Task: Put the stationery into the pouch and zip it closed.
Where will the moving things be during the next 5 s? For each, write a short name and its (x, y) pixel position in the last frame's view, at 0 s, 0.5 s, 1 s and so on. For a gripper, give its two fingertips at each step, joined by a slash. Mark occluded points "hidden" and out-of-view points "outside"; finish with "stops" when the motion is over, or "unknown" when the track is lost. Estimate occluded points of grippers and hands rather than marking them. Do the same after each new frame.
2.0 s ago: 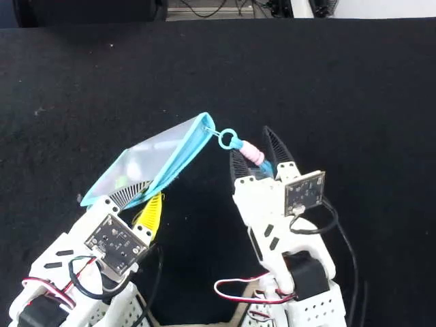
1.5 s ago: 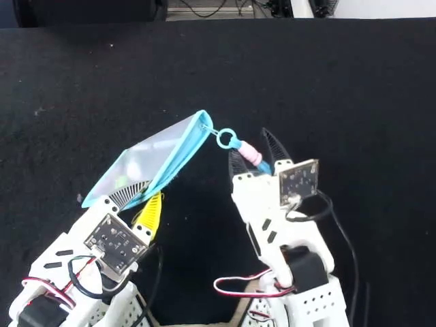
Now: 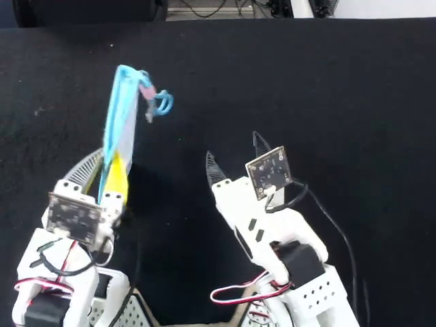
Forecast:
translucent blue zipper pouch: (118, 144) (82, 146) (59, 146) (81, 139) (57, 137) (59, 133) (61, 128) (75, 132) (90, 136) (104, 140) (118, 141)
left gripper: (104, 148)/(116, 151) (61, 138)/(74, 136) (44, 132)/(57, 130) (71, 126)/(84, 125) (40, 117)/(52, 115) (43, 101)/(55, 99) (47, 84)/(58, 84) (79, 86)/(90, 85) (111, 87)/(122, 87) (142, 89)/(153, 89) (164, 101)/(177, 103)
right gripper: (208, 151)/(254, 131) (202, 149)/(244, 131) (202, 149)/(244, 131) (202, 149)/(244, 131) (202, 149)/(244, 131) (202, 149)/(244, 131) (202, 149)/(244, 131) (203, 149)/(244, 131) (203, 149)/(244, 131) (203, 149)/(244, 131) (209, 140)/(252, 125)

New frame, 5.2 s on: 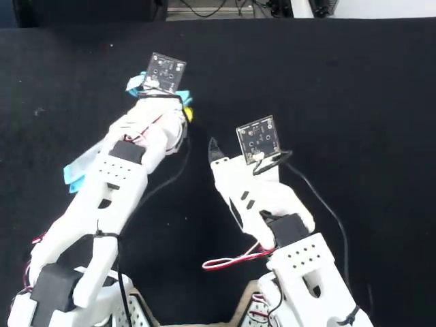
translucent blue zipper pouch: (124, 141) (131, 142) (152, 166) (152, 166) (152, 166) (152, 166) (152, 166) (153, 165) (173, 158) stops
left gripper: (172, 106)/(187, 109) (181, 109)/(195, 112) (168, 113)/(210, 119) (135, 106)/(176, 107) (95, 123)/(134, 123) (64, 155)/(89, 155) (59, 176)/(72, 176) (80, 176)/(87, 176) (103, 151)/(110, 151) (110, 148)/(118, 147) (115, 158)/(122, 158)

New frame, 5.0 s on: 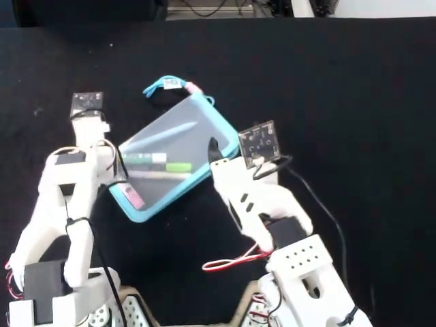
translucent blue zipper pouch: (172, 157) (164, 159) (157, 162) (155, 162) (155, 162) (166, 156) (183, 147) (191, 144) (198, 142) stops
left gripper: (115, 158)/(122, 158) (99, 165)/(106, 165) (91, 167)/(99, 168) (84, 155)/(92, 155) (68, 161)/(76, 160) (94, 159)/(102, 159) (109, 144)/(118, 144) (117, 147)/(125, 147) (125, 157)/(132, 157) (107, 169)/(114, 169) (105, 185)/(113, 185)
right gripper: (212, 137)/(255, 122) (212, 136)/(255, 121) (212, 136)/(255, 121) (212, 136)/(255, 121) (212, 136)/(255, 121) (212, 136)/(255, 121) (212, 136)/(255, 121) (212, 136)/(255, 121) (212, 136)/(254, 122) (212, 136)/(252, 122) (214, 135)/(225, 131)

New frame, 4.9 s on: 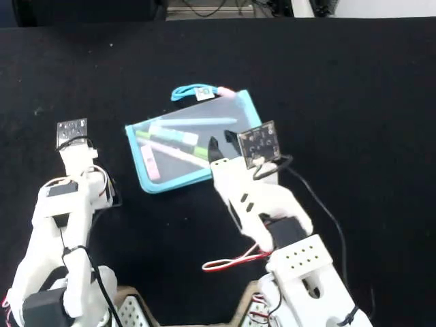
left gripper: (106, 185)/(113, 185) (104, 185)/(112, 185) (93, 182)/(100, 181) (99, 175)/(106, 175) (101, 175)/(108, 175) (107, 199)/(114, 200) (111, 214)/(119, 216) stops
right gripper: (212, 136)/(225, 131) (223, 132)/(228, 131) (243, 145)/(249, 144) (273, 170)/(279, 169) (284, 188)/(290, 187) (283, 196)/(289, 195) (282, 198)/(288, 197) (277, 198)/(283, 196) (274, 219)/(281, 217) stops

